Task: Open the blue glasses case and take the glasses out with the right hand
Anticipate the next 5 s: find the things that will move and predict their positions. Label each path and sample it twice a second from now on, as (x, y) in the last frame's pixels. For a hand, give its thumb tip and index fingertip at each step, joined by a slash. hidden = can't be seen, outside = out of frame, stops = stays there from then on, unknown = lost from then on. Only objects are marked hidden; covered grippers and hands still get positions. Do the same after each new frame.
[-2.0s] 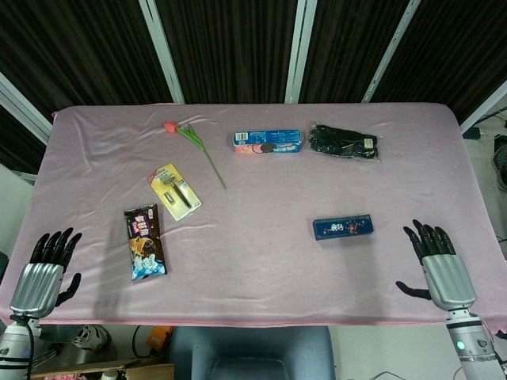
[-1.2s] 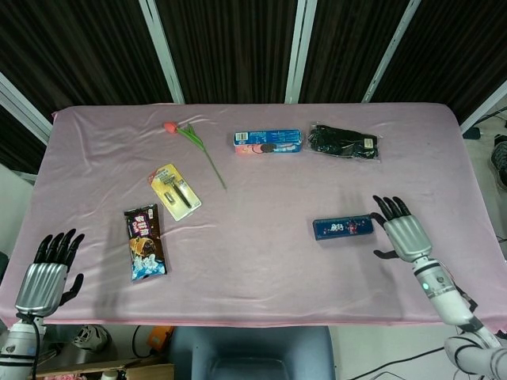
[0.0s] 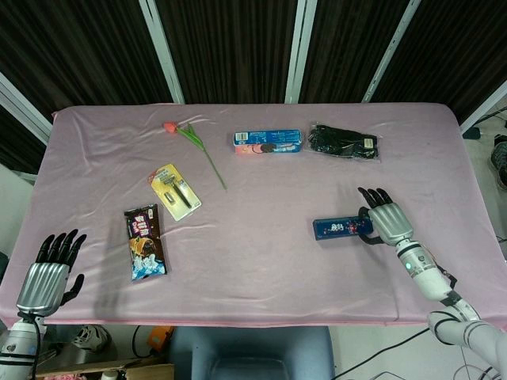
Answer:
blue glasses case: (343, 227) (342, 226) (341, 222) (340, 218) (341, 214) (341, 213) (341, 213) (335, 212) (304, 222) (296, 240) (316, 257)
wire-frame glasses: hidden hidden hidden (341, 224) (341, 224) (341, 224) (341, 224) hidden hidden (304, 240) (316, 245)
right robot hand: (359, 234)/(360, 218) (359, 229)/(362, 217) (359, 225)/(362, 215) (361, 215)/(366, 209) (366, 210)/(366, 183) (345, 221)/(340, 201) (327, 226)/(322, 211) (313, 231)/(311, 216) (296, 250)/(289, 234) (312, 269)/(301, 253) (346, 264)/(338, 247)

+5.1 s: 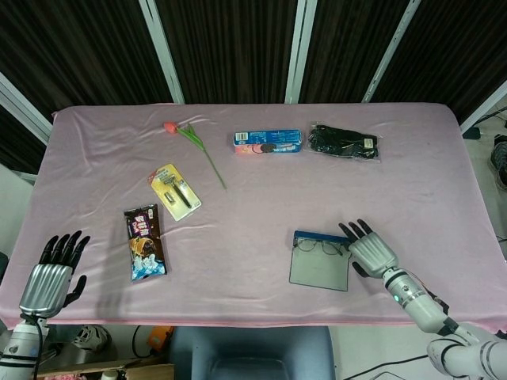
blue glasses case: (320, 260) (330, 247) (330, 247) (330, 247) (330, 247) (328, 251) (323, 244) (319, 237) (319, 232) (327, 218) (336, 207)
wire-frame glasses: (318, 246) (319, 237) (319, 237) (319, 237) (319, 237) (319, 240) (316, 232) (314, 226) (322, 238) (325, 252) (325, 256)
right robot hand: (353, 263)/(345, 246) (345, 238)/(338, 222) (343, 236)/(337, 220) (322, 233)/(315, 216) (319, 233)/(312, 216) (318, 232)/(312, 217) (316, 225)/(311, 210) (314, 220)/(309, 203) (314, 216)/(310, 199) (325, 202)/(322, 183) (336, 199)/(333, 171)

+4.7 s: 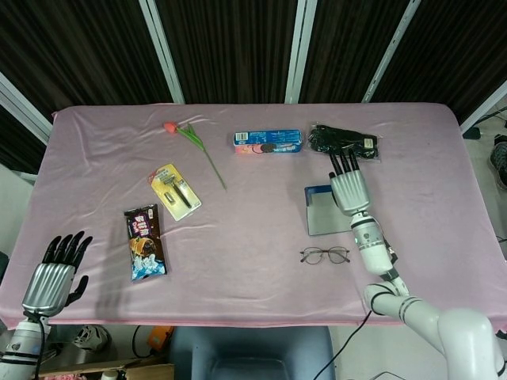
wire-frame glasses: (325, 256) (325, 256) (325, 256) (325, 256) (325, 256) (325, 255) (317, 251) (276, 230) (255, 229) (242, 228) (242, 228)
right robot hand: (333, 194)/(330, 173) (339, 203)/(335, 170) (333, 247)/(325, 222) (328, 253)/(324, 237) (328, 256)/(323, 241) (326, 255)/(322, 242) (317, 251)/(314, 239) (276, 233)/(273, 220) (253, 235)/(243, 212) (282, 243)/(269, 208) (370, 263)/(367, 218)

